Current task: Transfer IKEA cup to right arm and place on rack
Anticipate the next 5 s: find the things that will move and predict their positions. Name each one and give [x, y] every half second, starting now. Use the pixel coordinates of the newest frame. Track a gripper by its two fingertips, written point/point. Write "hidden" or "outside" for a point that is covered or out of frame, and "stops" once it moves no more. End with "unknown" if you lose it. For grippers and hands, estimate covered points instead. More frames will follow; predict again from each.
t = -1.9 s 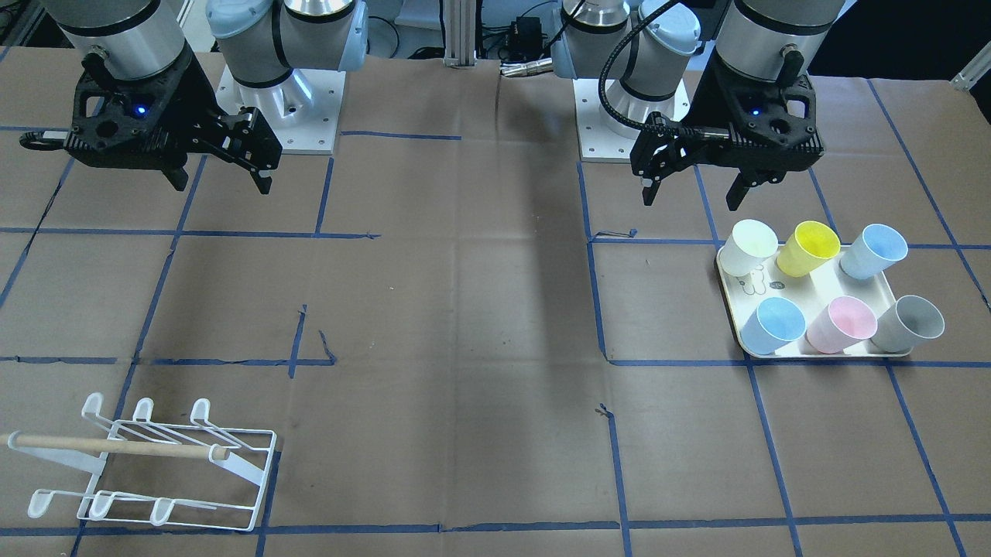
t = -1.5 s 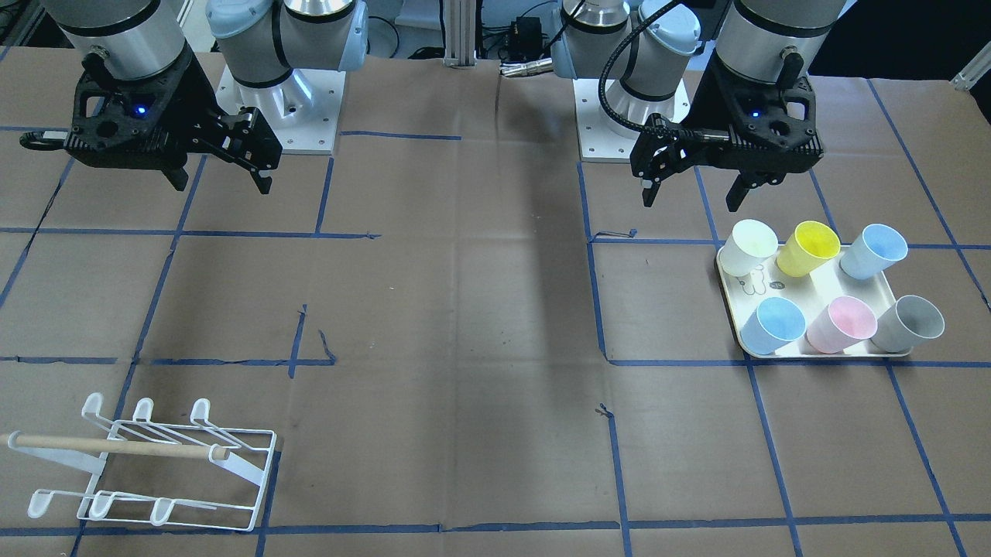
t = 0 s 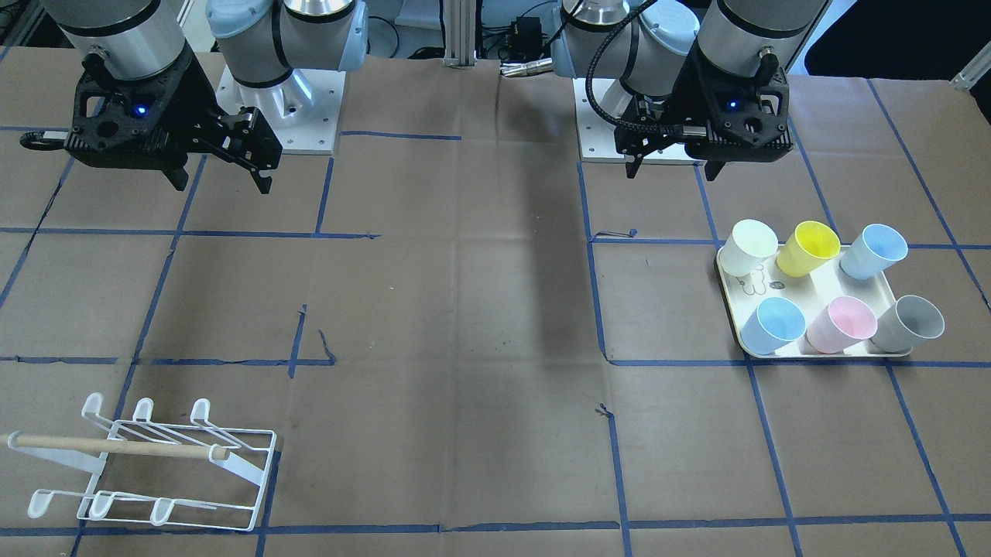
robot's left gripper: [704, 178]/[633, 175] [712, 179]/[641, 177] [742, 202]/[671, 201] [792, 228]/[722, 225] [824, 264]/[757, 257] [821, 288]/[757, 281] [821, 307]/[762, 303] [798, 318]/[743, 316] [775, 314]/[724, 313] [785, 311]/[734, 311] [787, 315]/[738, 316]
robot's right gripper: [266, 187]/[189, 184] [266, 187]/[189, 184] [266, 187]/[189, 184] [266, 187]/[189, 184] [266, 187]/[190, 184] [266, 187]/[190, 184] [266, 186]/[190, 183] [270, 187]/[194, 185] [284, 218]/[207, 222] [303, 252]/[227, 265] [301, 269]/[249, 281]

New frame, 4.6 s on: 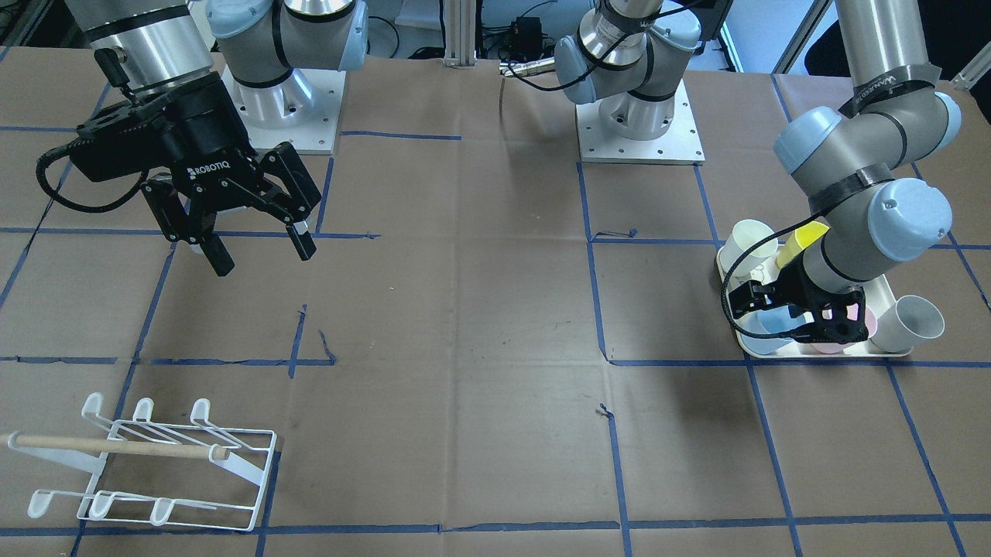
light blue cup: [773, 325] [778, 325] [783, 325] [793, 327] [805, 329] [753, 342] [690, 356] [626, 371] [541, 349] [459, 323] [454, 317]
robot's left gripper: [787, 311]/[736, 312] [785, 316]/[740, 317] [767, 319]/[760, 320] [781, 305]/[780, 305] [794, 306]/[792, 306] [754, 344]/[752, 344] [717, 371]/[715, 370] [611, 341]/[609, 339] [527, 331]/[525, 329] [455, 289]/[454, 287] [439, 271]/[438, 269]
robot's right gripper: [307, 257]/[233, 271] [299, 263]/[254, 278] [317, 249]/[299, 263] [327, 246]/[326, 263] [345, 278]/[348, 296] [358, 267]/[367, 287] [369, 260]/[378, 278] [367, 258]/[377, 278] [365, 260]/[375, 280] [371, 275]/[380, 289] [375, 272]/[387, 286]

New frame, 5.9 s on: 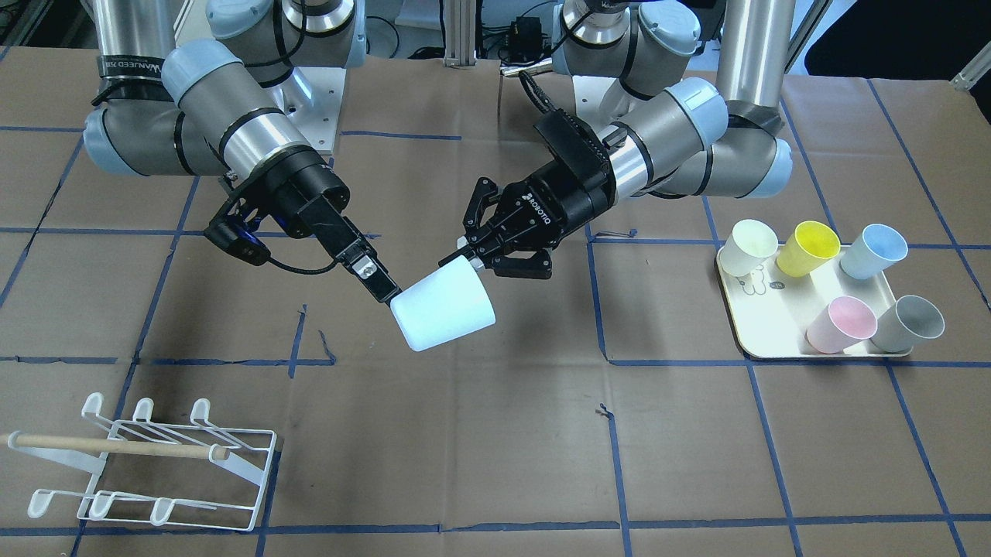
light blue cup: [443, 305] [443, 305] [443, 305] [443, 305] [443, 305] [443, 303] [443, 301] [431, 304] [359, 339] [288, 374] [220, 412]
robot's left gripper: [443, 274]/[442, 272] [443, 274]/[442, 272] [443, 273]/[441, 272] [442, 273]/[441, 272] [442, 273]/[441, 272] [443, 273]/[441, 271] [468, 300]/[438, 261] [506, 314]/[459, 258] [603, 326]/[542, 277] [688, 378]/[618, 347] [722, 383]/[652, 362]
robot's right gripper: [390, 296]/[403, 305] [412, 311]/[420, 317] [427, 319]/[433, 324] [433, 323]/[437, 327] [436, 324]/[439, 327] [443, 328]/[444, 330] [443, 328]/[444, 330] [442, 327]/[443, 330] [379, 354]/[377, 365] [298, 384]/[271, 406] [210, 421]/[153, 439]

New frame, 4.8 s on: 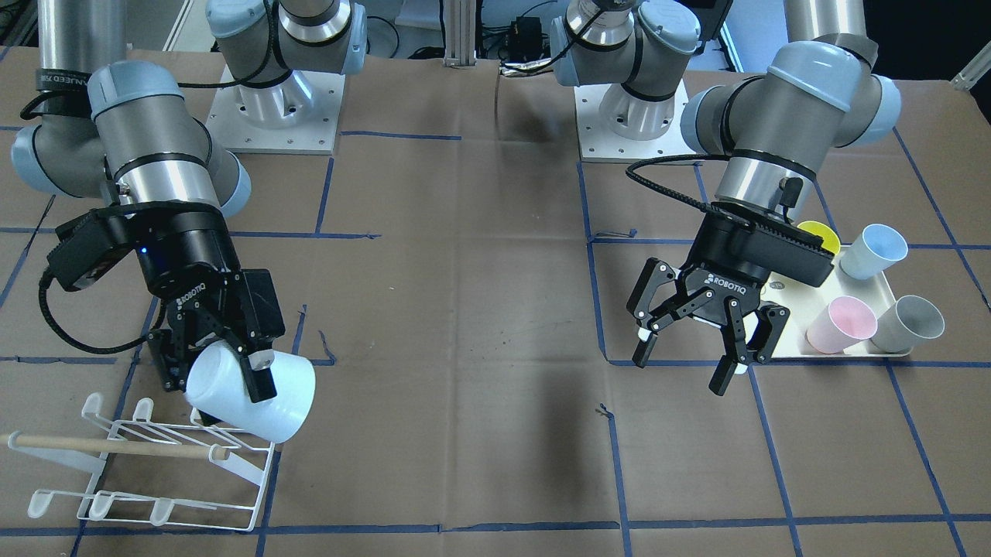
light blue cup: [251, 391] [188, 434] [125, 476] [106, 503] [116, 518] [137, 516] [159, 513] [175, 515] stops
robot's left gripper: [710, 390]/[640, 365] [729, 372]/[659, 354] [723, 343]/[659, 334] [711, 284]/[651, 286] [703, 233]/[638, 239] [697, 216]/[632, 221] [745, 220]/[683, 220] [808, 198]/[743, 199] [826, 187]/[765, 190] [796, 202]/[741, 204] [768, 230]/[718, 234]
robot's right gripper: [262, 400]/[219, 422] [171, 437]/[102, 455] [131, 488]/[58, 504] [128, 527]/[56, 544] [147, 536]/[79, 553] [171, 526]/[108, 543] [177, 524]/[116, 539] [188, 513]/[102, 536] [175, 511]/[80, 535] [164, 465]/[49, 495] [200, 382]/[104, 416]

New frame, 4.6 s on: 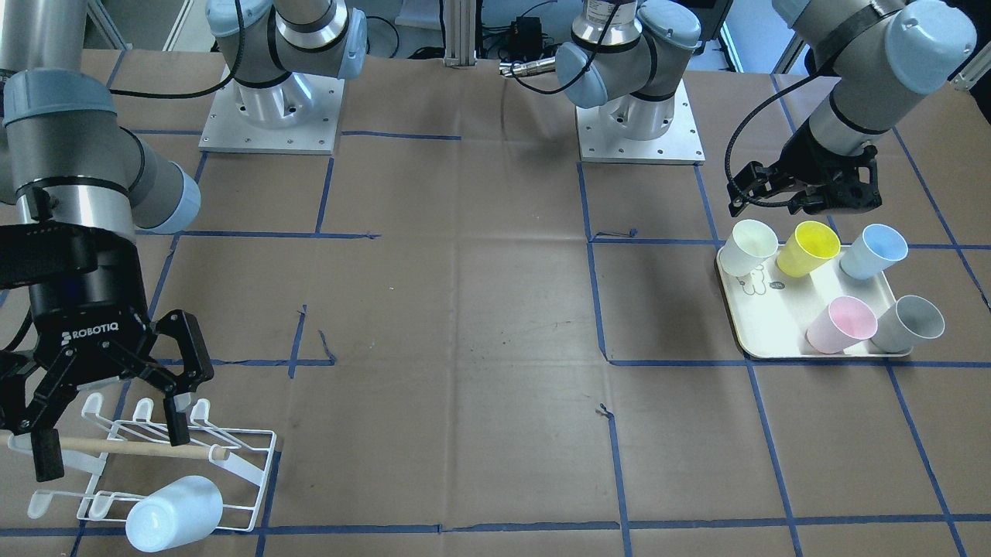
white cup: [748, 248] [748, 248] [749, 248] [752, 251] [756, 254] [781, 267] [825, 290] [823, 323] [768, 368] [713, 414] [638, 406]
robot's left gripper: [787, 209]/[734, 212] [766, 232]/[716, 236] [759, 245]/[711, 249] [763, 243]/[717, 248] [752, 244]/[741, 245] [765, 255]/[764, 256] [822, 258]/[820, 258] [822, 301]/[820, 300] [785, 360]/[783, 359] [707, 376]/[705, 374] [634, 370]/[632, 368]
robot's right gripper: [174, 446]/[56, 479] [208, 371]/[127, 406] [256, 339]/[227, 377] [289, 308]/[290, 348] [309, 289]/[326, 323] [310, 285]/[331, 318] [311, 286]/[331, 319] [310, 285]/[330, 319] [315, 275]/[335, 310] [330, 242]/[348, 279] [330, 240]/[354, 274]

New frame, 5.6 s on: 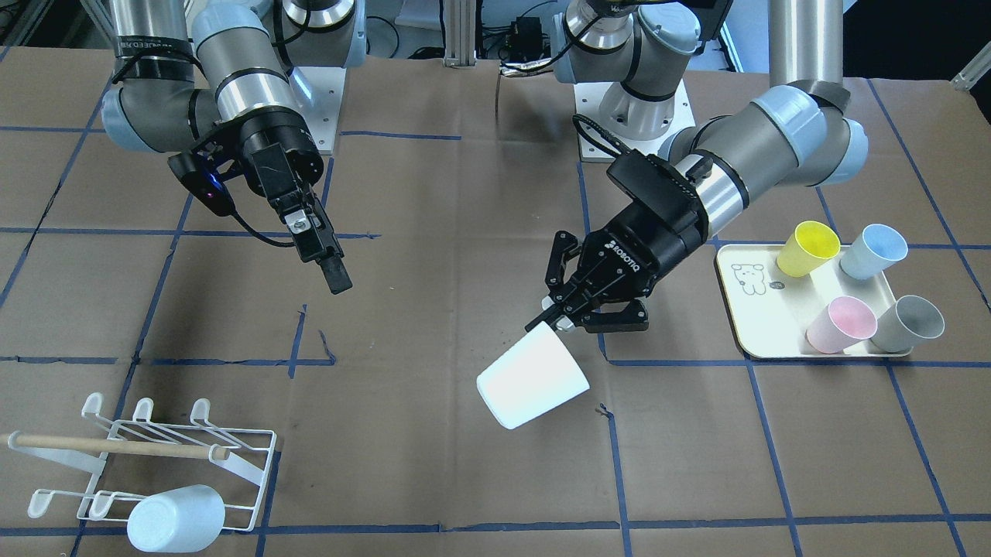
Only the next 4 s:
white cup: [533, 376] [514, 362] [495, 347] [487, 341] stops
robot's left gripper: [533, 338]/[532, 336] [497, 308]/[496, 306] [494, 306]/[493, 304] stops
robot's right gripper: [315, 259]/[342, 288] [341, 290]/[361, 314] [377, 298]/[389, 320] [417, 311]/[426, 330] [424, 326]/[433, 343] [438, 342]/[445, 358] [455, 350]/[460, 365] [468, 355]/[471, 370] [469, 356]/[472, 371]

